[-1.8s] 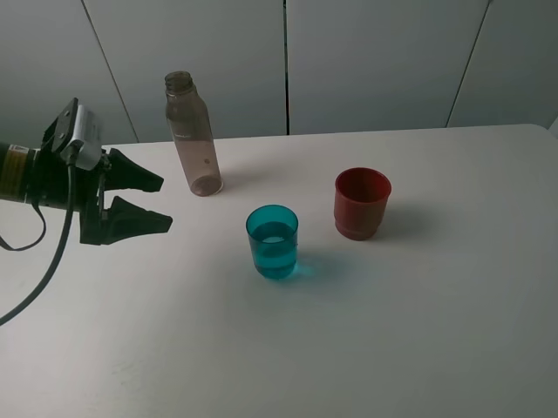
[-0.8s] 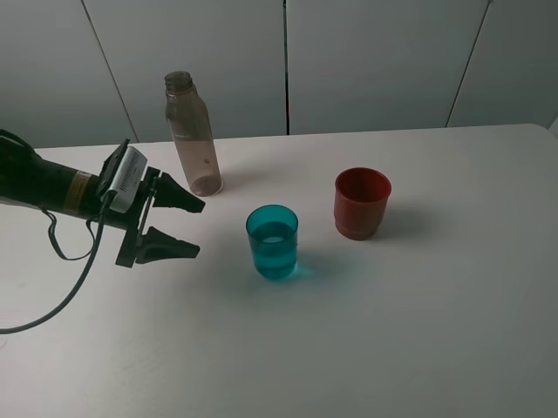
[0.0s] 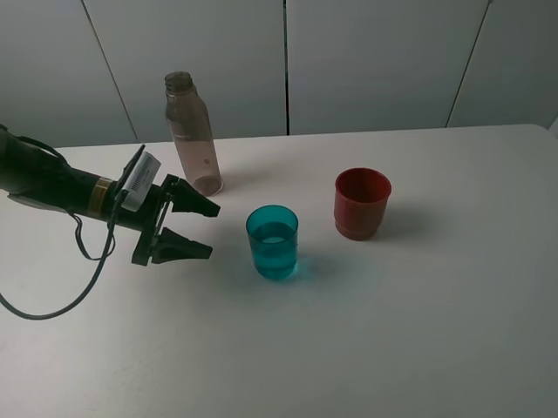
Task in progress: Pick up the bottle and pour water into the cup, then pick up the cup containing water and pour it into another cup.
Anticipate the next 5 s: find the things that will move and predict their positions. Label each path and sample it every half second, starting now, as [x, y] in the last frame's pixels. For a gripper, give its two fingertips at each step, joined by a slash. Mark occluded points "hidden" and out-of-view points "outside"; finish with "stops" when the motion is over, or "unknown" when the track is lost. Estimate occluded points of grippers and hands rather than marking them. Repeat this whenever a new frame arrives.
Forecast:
black two-finger gripper: [220, 208]/[212, 251] [238, 215]/[228, 258] [246, 218]/[236, 262] [254, 221]/[244, 267] [262, 224]/[252, 271] [267, 218]/[257, 266] [272, 217]/[264, 266] [280, 216]/[272, 266] [284, 215]/[277, 264] [286, 214]/[281, 263] [288, 213]/[284, 262]

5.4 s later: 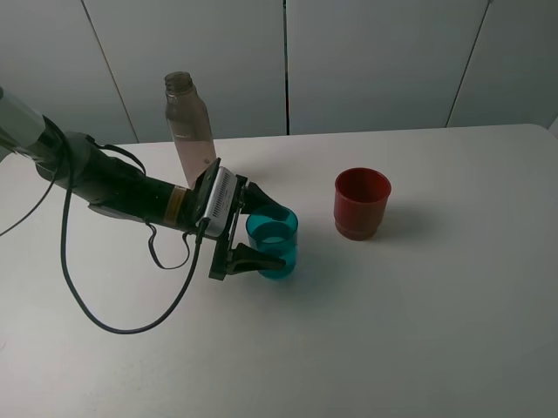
teal translucent cup: [272, 242] [273, 241] [273, 241] [273, 239] [273, 237] [276, 228] [279, 205] [280, 169] [288, 158] [306, 131] [314, 129]
black two-finger gripper: [289, 212]/[286, 263] [291, 212]/[289, 263] [295, 211]/[292, 261] [292, 211]/[292, 259] [290, 212]/[293, 257] [292, 203]/[296, 244] [294, 182]/[300, 218] [293, 147]/[304, 179] [297, 137]/[314, 167] [312, 114]/[332, 140] [320, 114]/[337, 145]

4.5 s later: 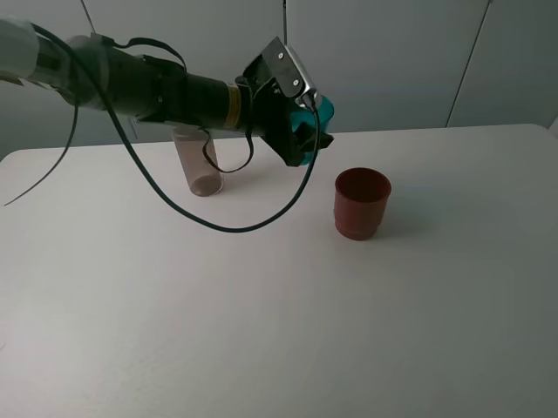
teal translucent cup: [307, 130] [314, 129] [321, 129] [327, 124] [331, 121] [335, 120] [339, 121] stops
black two-finger gripper: [313, 113]/[333, 138] [320, 114]/[337, 145] [328, 114]/[342, 151] [335, 108]/[345, 147] [340, 104]/[347, 145] [345, 102]/[350, 146] [350, 101]/[351, 149] [352, 101]/[351, 150] [354, 101]/[350, 151] [356, 101]/[349, 151] [359, 101]/[349, 150]

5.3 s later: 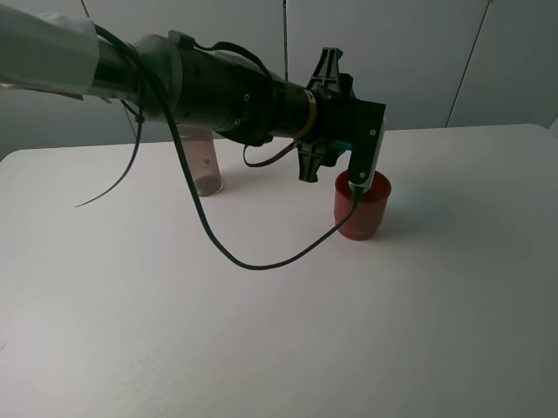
teal translucent cup: [342, 118] [342, 118] [343, 117] [342, 115] [342, 113] [343, 112] [343, 112] [343, 111] [343, 111] [341, 109] [331, 101]
black two-finger gripper: [359, 99]/[347, 148] [362, 99]/[346, 147] [364, 98]/[346, 146] [365, 95]/[344, 144] [366, 92]/[341, 142] [369, 91]/[340, 142] [372, 92]/[339, 142] [375, 92]/[338, 141] [377, 94]/[336, 139] [377, 94]/[333, 138] [355, 82]/[337, 130]

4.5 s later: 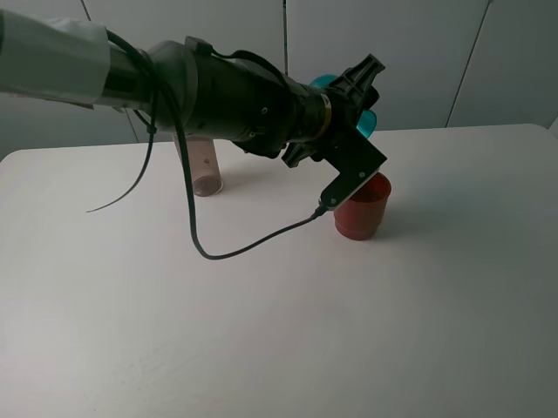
teal translucent cup: [342, 110] [331, 101] [321, 93] [293, 131] [265, 169] [255, 197] [267, 213] [273, 216] [274, 220] [275, 224] [275, 226]
black two-finger gripper: [378, 95]/[333, 138] [356, 82]/[337, 131] [334, 70]/[340, 123] [306, 107]/[315, 153] [278, 145]/[290, 183] [269, 174]/[280, 209] [284, 192]/[290, 229] [291, 195]/[294, 232] [292, 199]/[295, 236] [293, 203]/[295, 240] [293, 203]/[295, 241]

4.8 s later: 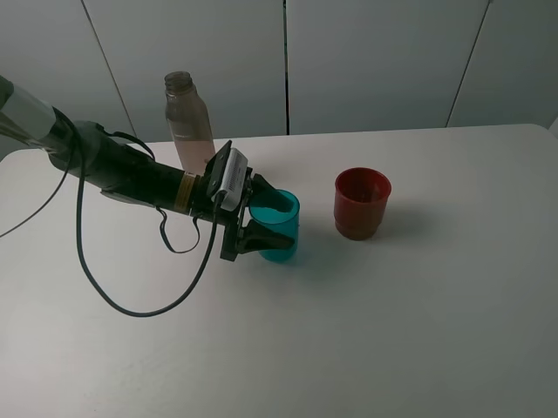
black two-finger gripper: [293, 205]/[295, 241] [295, 201]/[295, 241] [296, 197]/[296, 240] [296, 175]/[298, 220] [294, 129]/[301, 176] [291, 63]/[309, 110] [228, 19]/[250, 48] [137, 31]/[160, 52] outside outside outside

